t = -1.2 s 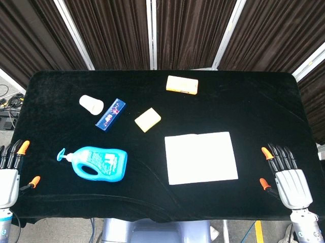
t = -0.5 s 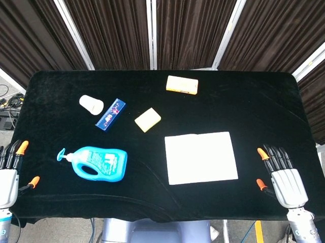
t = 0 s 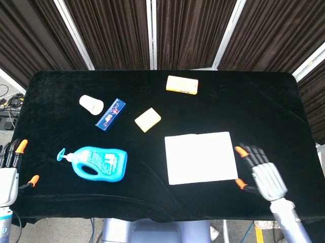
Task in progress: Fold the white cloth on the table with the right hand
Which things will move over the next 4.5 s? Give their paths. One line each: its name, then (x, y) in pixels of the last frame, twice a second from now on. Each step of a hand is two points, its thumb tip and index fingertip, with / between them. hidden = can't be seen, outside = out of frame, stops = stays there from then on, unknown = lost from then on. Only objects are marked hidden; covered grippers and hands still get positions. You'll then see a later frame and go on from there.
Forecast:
notebook with white pages and yellow cover: (201, 158) (201, 158) (201, 158) (201, 158) (201, 158) (201, 157) (202, 153) (205, 146) (212, 145) (220, 146)
left robot hand: (38, 176)/(26, 140) (37, 175)/(24, 140) (35, 174)/(23, 139) (33, 173)/(20, 138) (32, 172)/(17, 137) (30, 171)/(15, 136) (30, 171)/(14, 136) (30, 172)/(13, 136) (31, 172)/(14, 137) (32, 173)/(16, 138)
right robot hand: (236, 179)/(236, 147) (207, 191)/(203, 157) (196, 190)/(191, 159) (192, 188)/(187, 158) (189, 187)/(185, 158) (187, 184)/(185, 154) (188, 177)/(187, 149) (192, 166)/(191, 144) (201, 161)/(203, 140) (221, 162)/(228, 139)

